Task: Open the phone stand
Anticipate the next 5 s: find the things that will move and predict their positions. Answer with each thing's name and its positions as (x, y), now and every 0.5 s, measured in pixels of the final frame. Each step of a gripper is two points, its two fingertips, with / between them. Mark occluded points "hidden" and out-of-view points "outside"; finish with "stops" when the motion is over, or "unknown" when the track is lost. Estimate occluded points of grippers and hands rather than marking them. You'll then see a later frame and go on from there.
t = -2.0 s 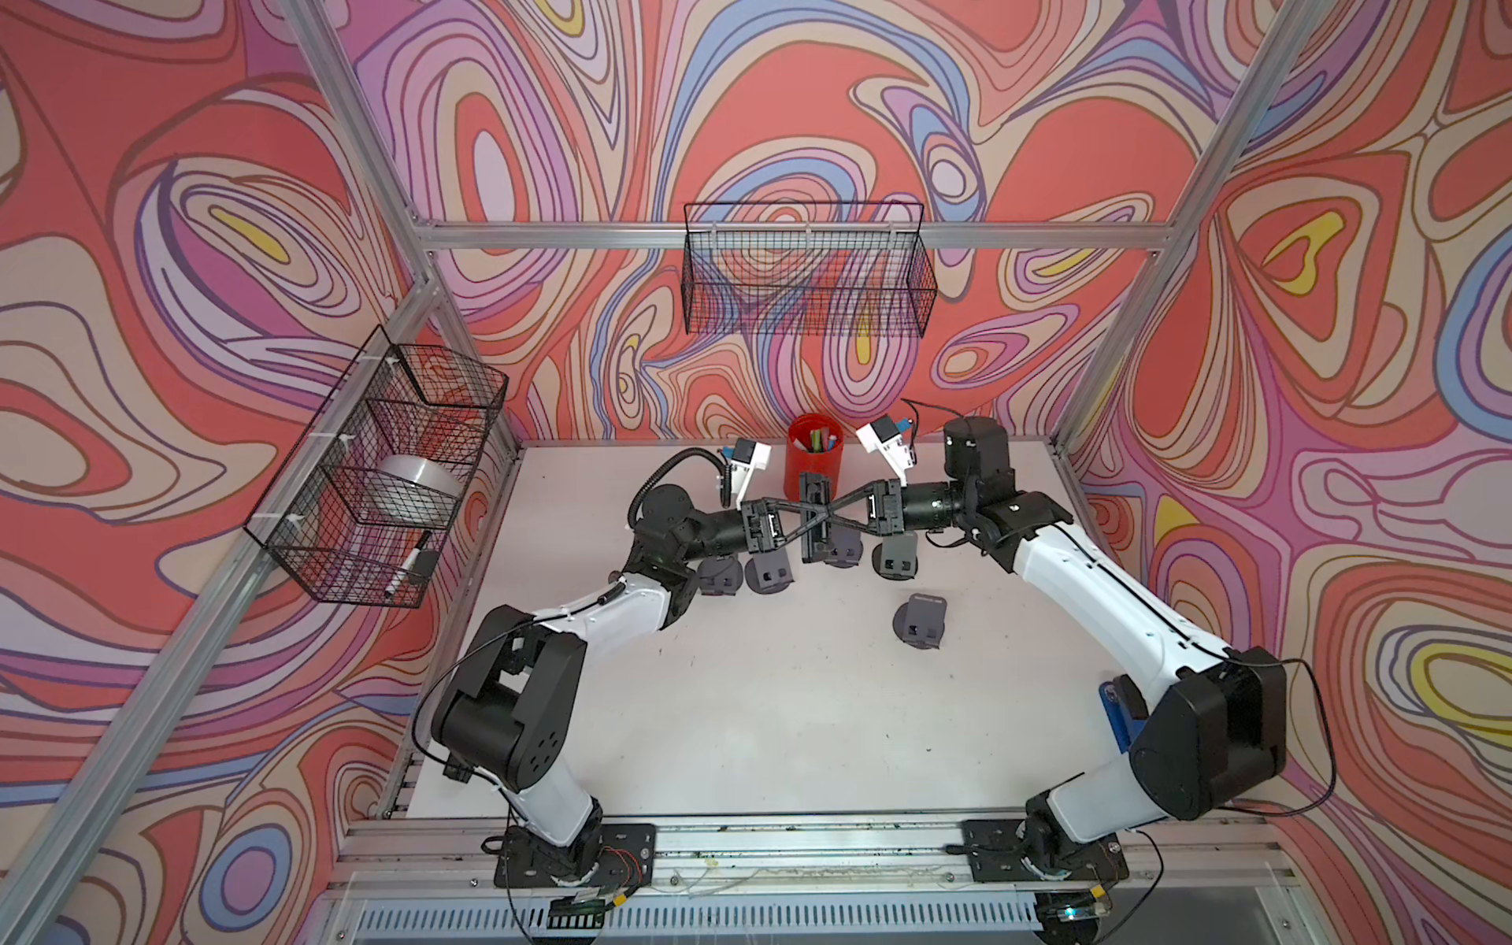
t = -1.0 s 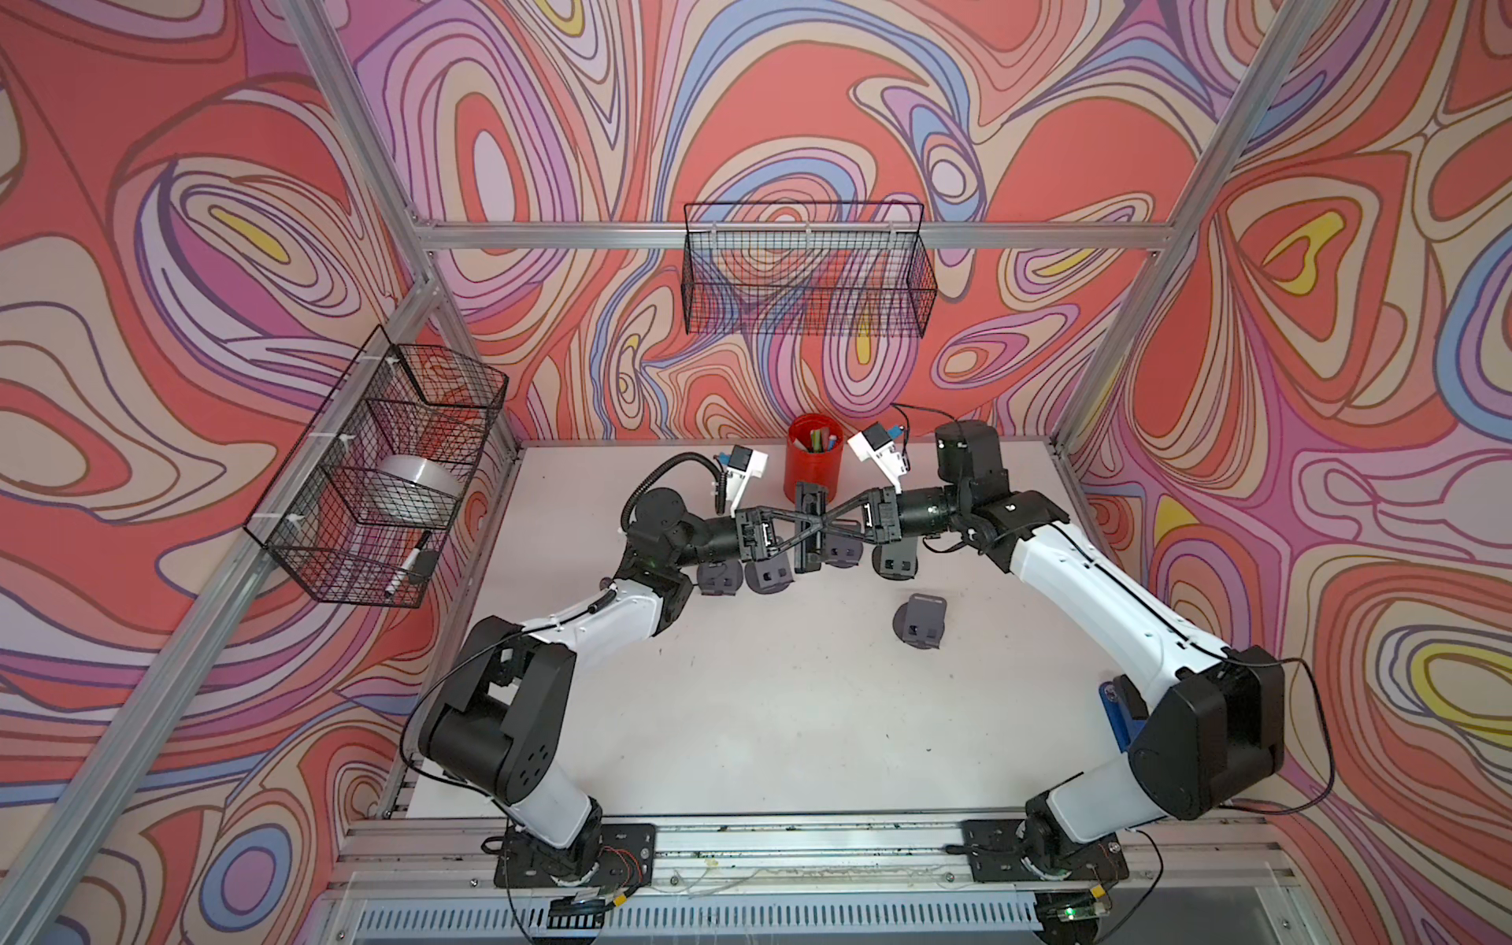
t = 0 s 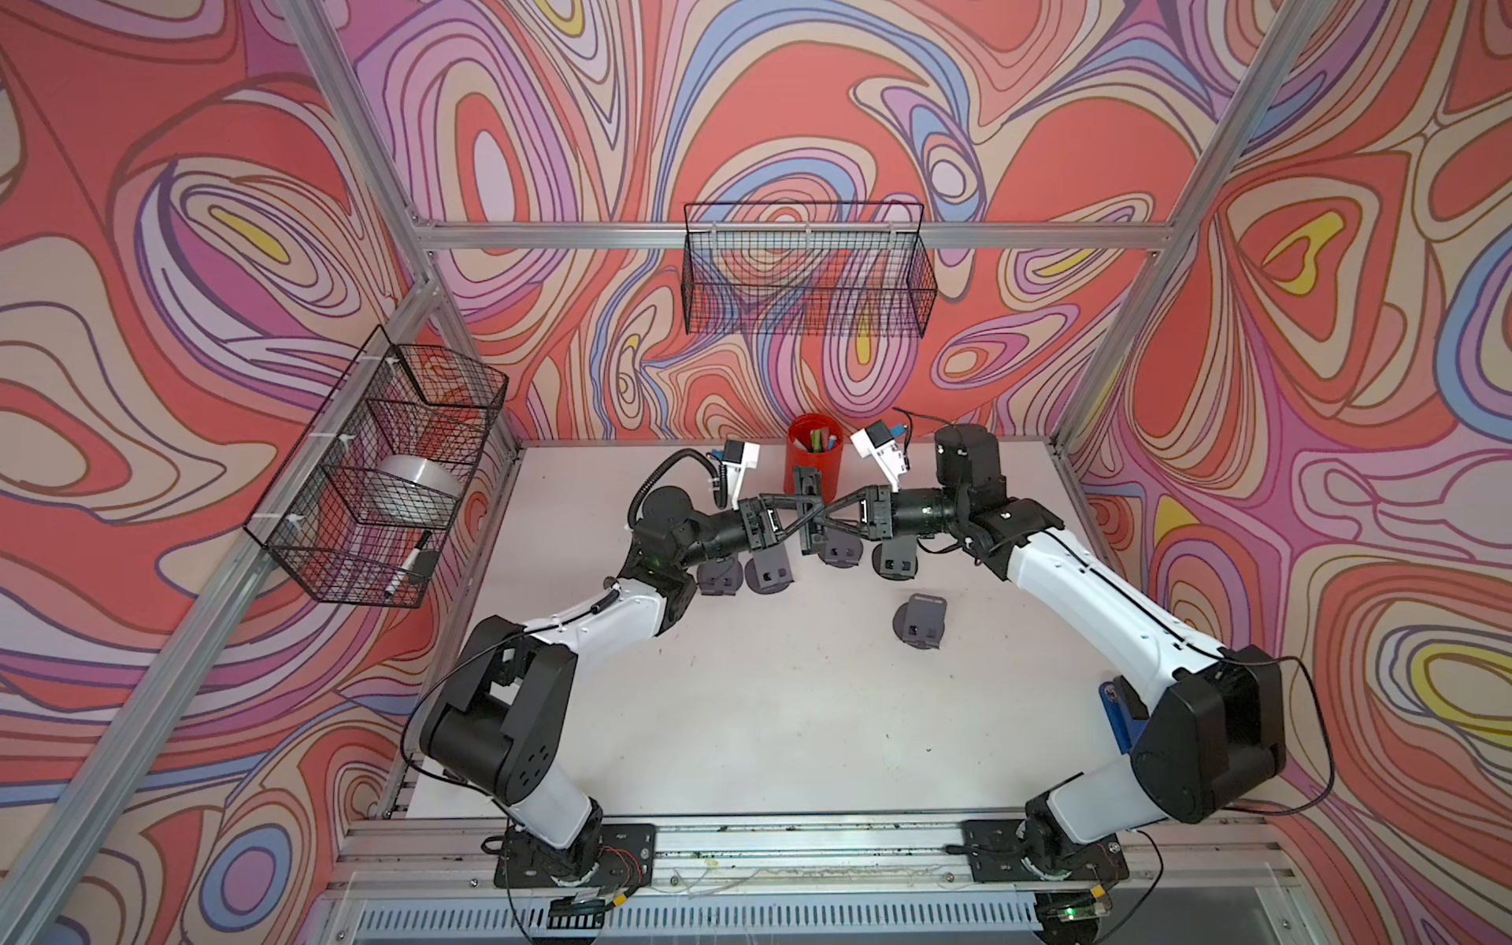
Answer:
black folding phone stand: (808, 513) (811, 507) (813, 506) (816, 506) (815, 512) (810, 519) (807, 528) (790, 578) (756, 666) stops
robot's left gripper: (816, 511)/(823, 507) (818, 506)/(825, 503) (824, 507)/(829, 505) (824, 507)/(830, 505) (826, 506)/(832, 505) (839, 518)/(847, 516) (839, 520)/(842, 519) (798, 598)/(806, 597) (770, 667)/(780, 665) (764, 670)/(781, 665) (735, 662)/(766, 657)
robot's right gripper: (813, 518)/(816, 518) (813, 512)/(816, 512) (817, 514)/(819, 514) (819, 514)/(821, 514) (820, 513)/(821, 513) (818, 508)/(818, 508) (820, 512)/(821, 511) (833, 544)/(842, 542) (843, 573)/(855, 574) (850, 579)/(866, 581) (836, 603)/(857, 605)

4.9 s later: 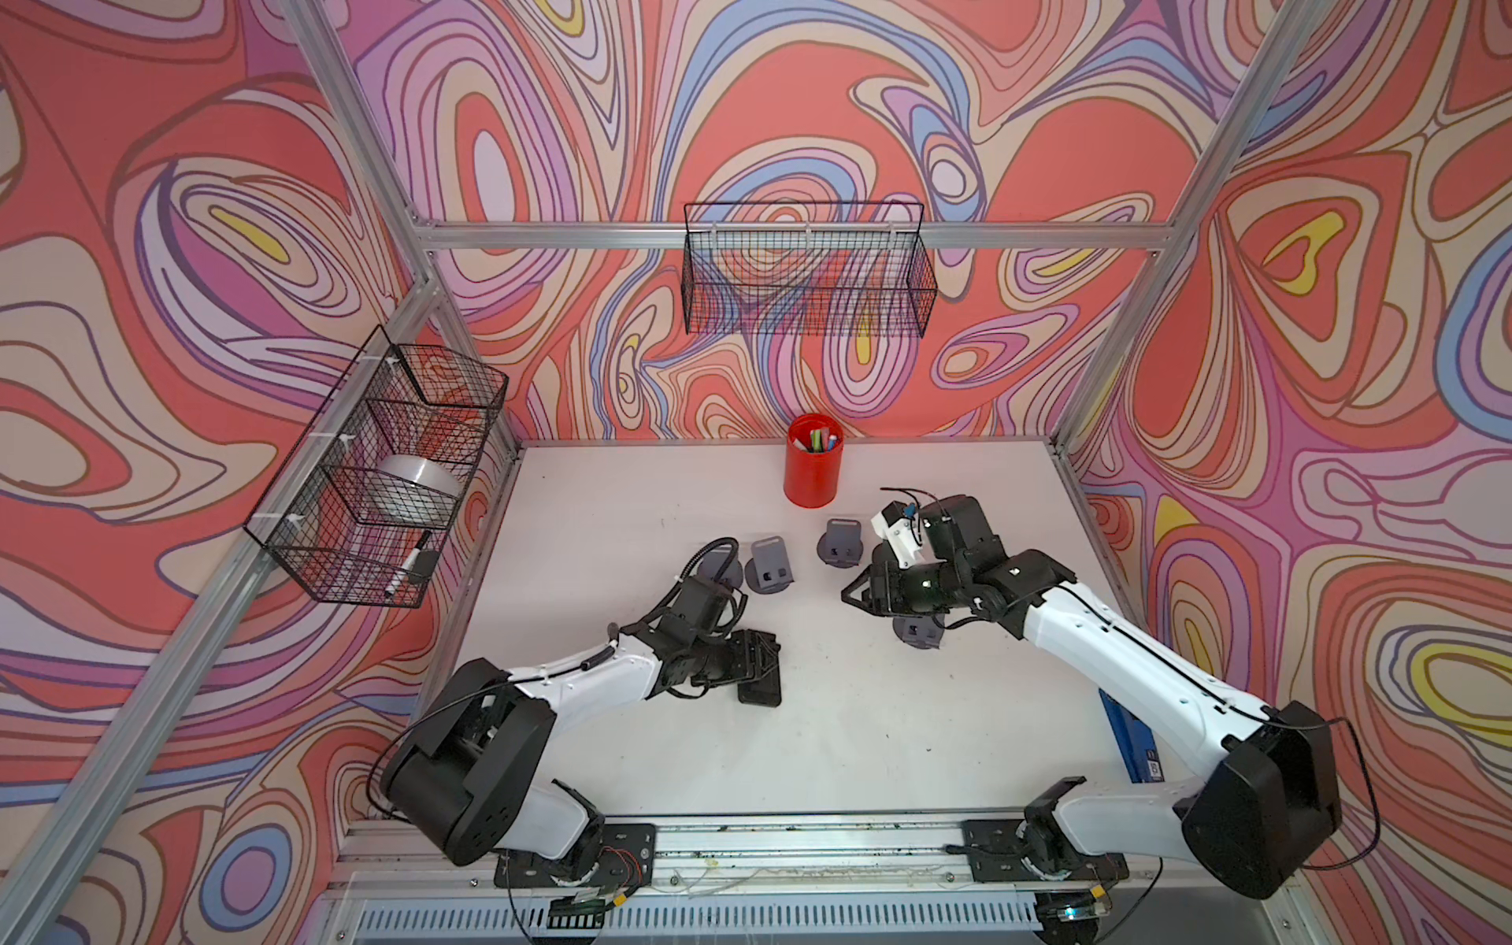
black folding phone stand: (758, 669) (758, 671) (758, 671) (758, 671) (758, 671) (766, 649) (780, 599) (791, 562) (803, 538) stops
robot's left gripper: (744, 668)/(773, 662) (684, 653)/(723, 645) (617, 645)/(668, 619) (614, 653)/(666, 628) (617, 653)/(669, 629) (636, 658)/(682, 635) (689, 631)/(717, 610) (756, 557)/(772, 547) (788, 531)/(798, 528) (805, 521)/(809, 521) (816, 524)/(818, 524)
robot's right gripper: (843, 596)/(862, 598) (791, 648)/(819, 652) (737, 653)/(777, 658) (747, 664)/(774, 666) (754, 665)/(766, 666) (759, 662)/(772, 662) (779, 588)/(791, 590) (799, 547)/(805, 550) (808, 530)/(810, 533) stops

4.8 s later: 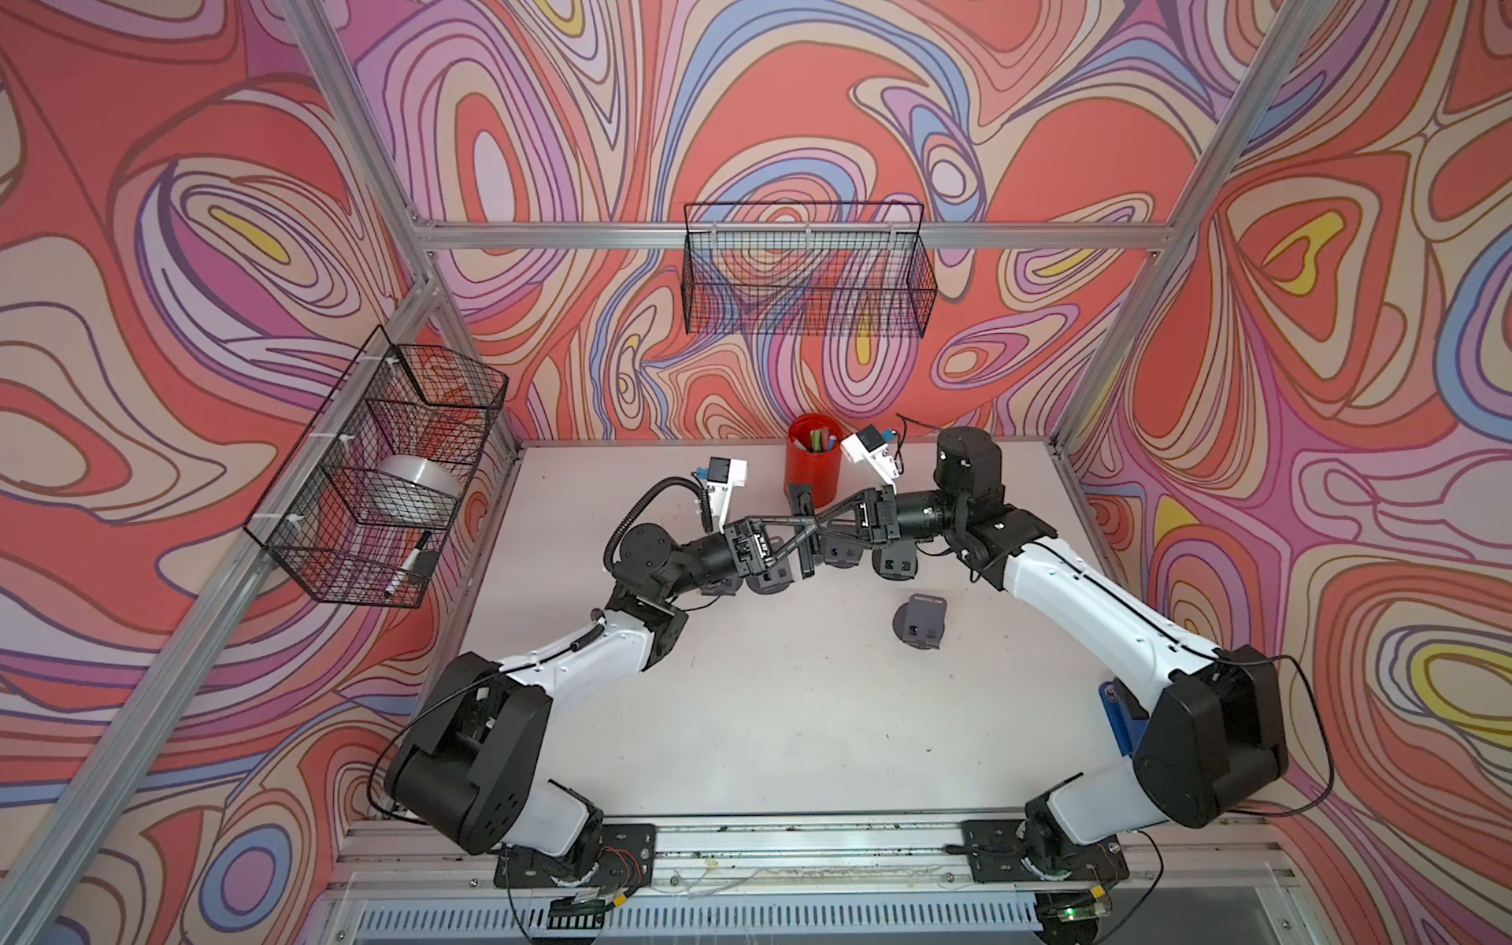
robot's right gripper: (809, 525)/(809, 527) (810, 524)/(810, 526) (811, 523)/(811, 524) (815, 521)/(815, 522) (823, 527)/(822, 528) (839, 527)/(837, 528) (858, 509)/(858, 509) (878, 498)/(879, 498) (831, 536)/(843, 541) (830, 525)/(849, 528) (852, 547)/(877, 538)

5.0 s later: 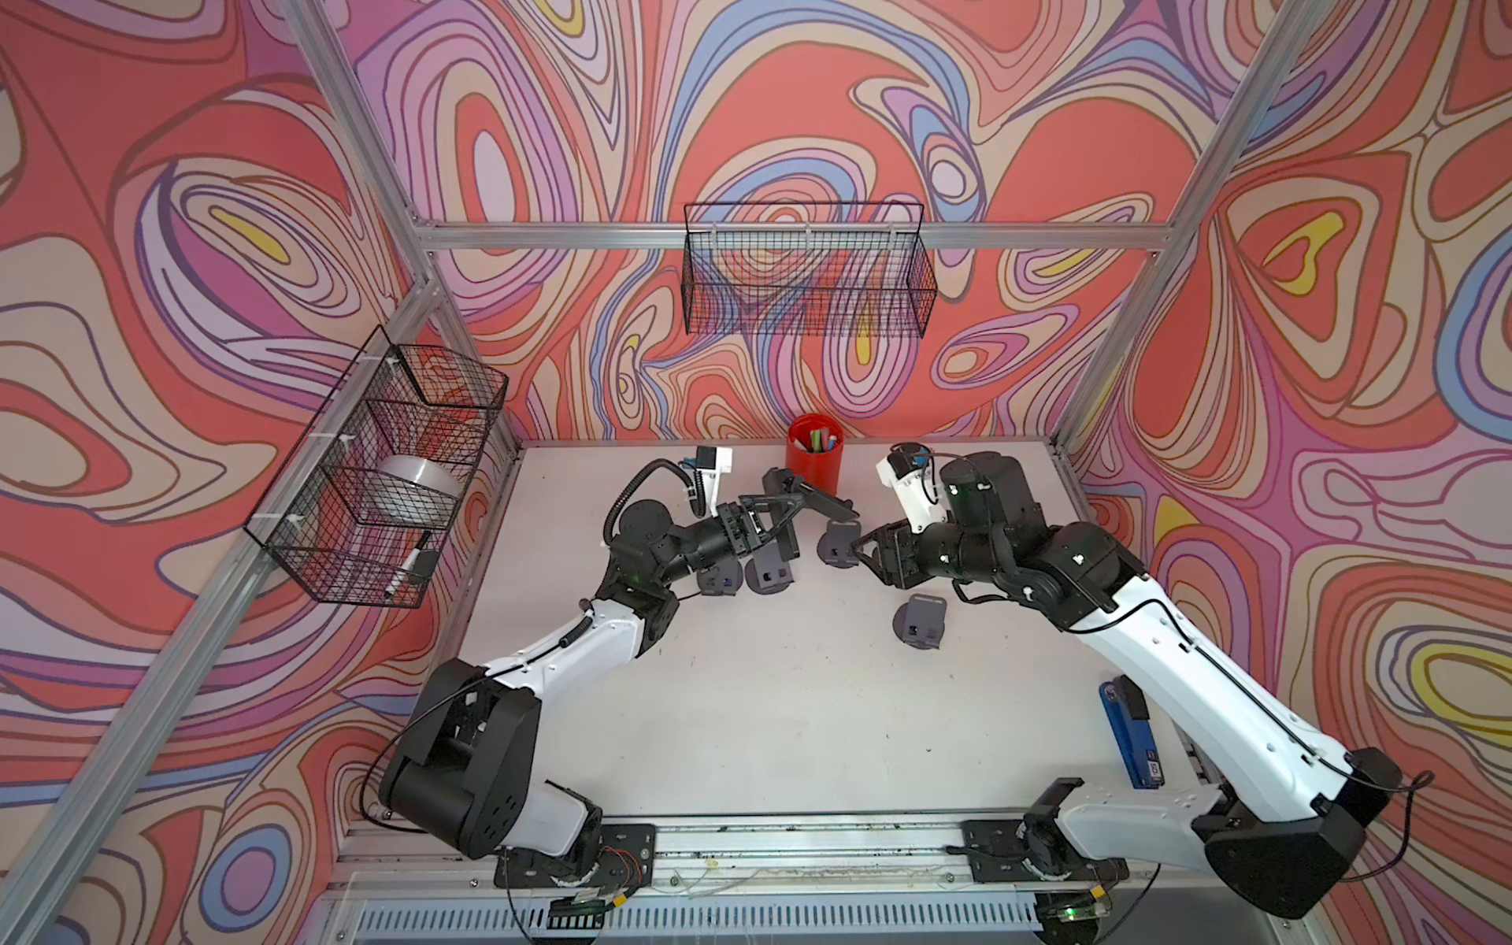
robot's left gripper: (795, 510)/(802, 503) (810, 516)/(816, 509) (815, 520)/(819, 511) (816, 516)/(819, 504) (818, 517)/(823, 504) (811, 519)/(824, 511) (805, 526)/(824, 517) (780, 525)/(812, 520) (761, 522)/(802, 518) (765, 529)/(796, 530) (779, 530)/(793, 532)
robot's right gripper: (852, 547)/(877, 538) (841, 539)/(867, 523) (842, 522)/(857, 511) (844, 532)/(854, 524) (847, 535)/(856, 528) (845, 539)/(854, 531) (849, 543)/(857, 535) (839, 542)/(847, 534) (841, 536)/(849, 528) (839, 525)/(848, 517) (837, 522)/(846, 515)

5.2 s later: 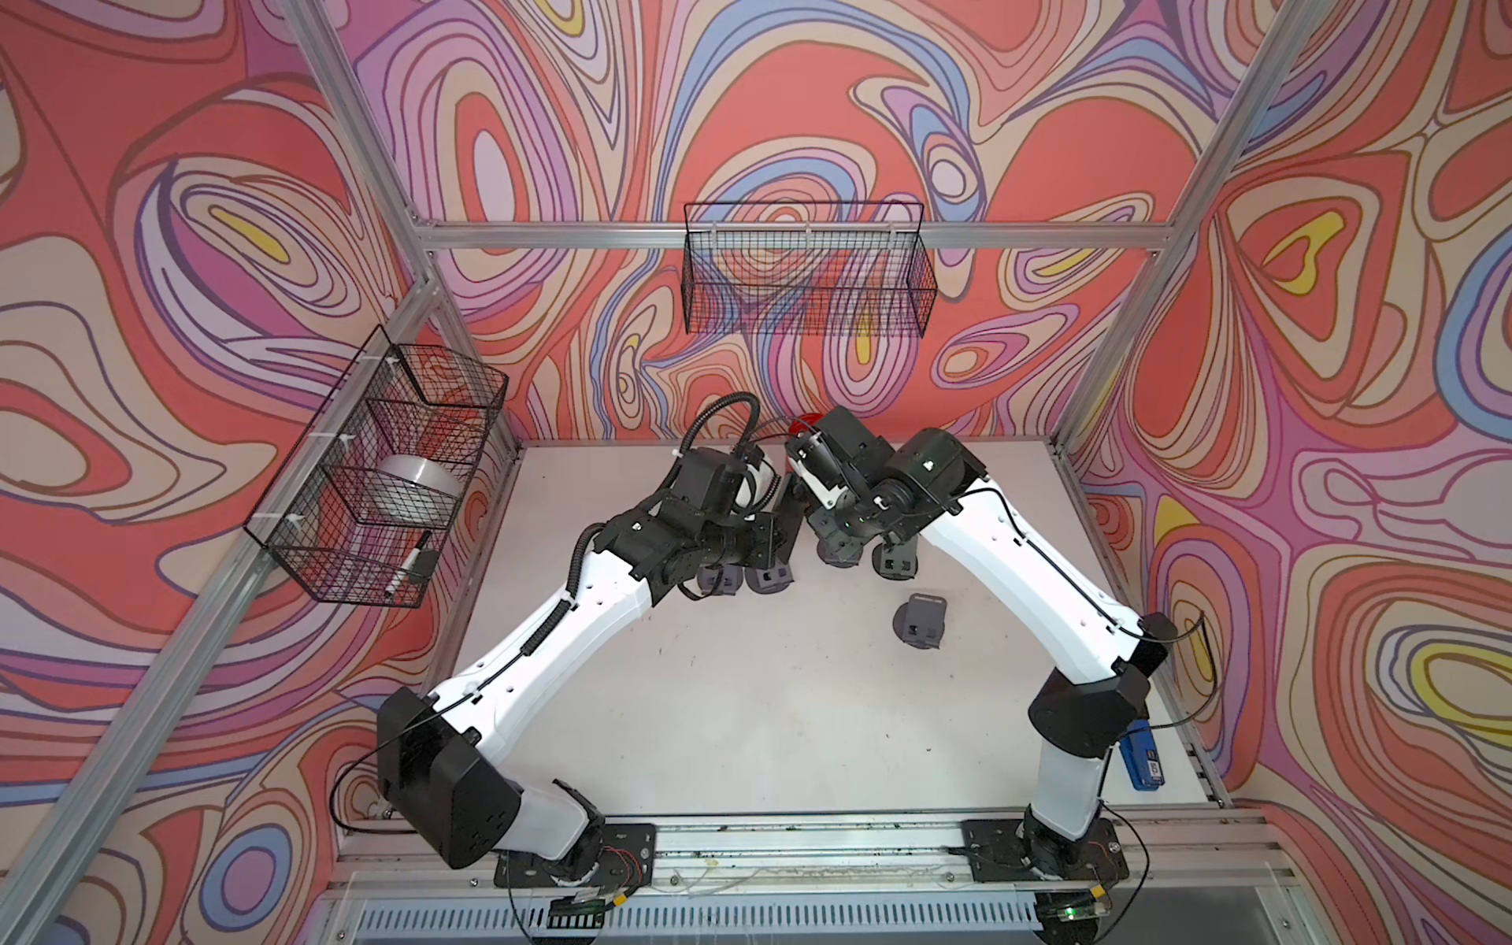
black folding phone stand: (789, 515) (788, 527) (786, 537) (783, 545) (781, 552) (780, 549) (783, 531) (789, 508) (798, 500) stops
robot's left gripper: (780, 535)/(781, 535) (778, 542)/(780, 542) (768, 558)/(770, 559) (765, 562)/(768, 563) (776, 568)/(780, 569) (778, 567)/(781, 568) (776, 543)/(778, 543) (783, 524)/(786, 523) stops
robot's right gripper: (837, 525)/(846, 517) (836, 532)/(846, 524) (835, 547)/(844, 539) (842, 556)/(850, 547) (836, 564)/(843, 555) (819, 563)/(836, 544) (849, 514)/(887, 496) (835, 529)/(865, 518) (835, 509)/(858, 491) (823, 492)/(834, 483) (823, 485)/(826, 483)

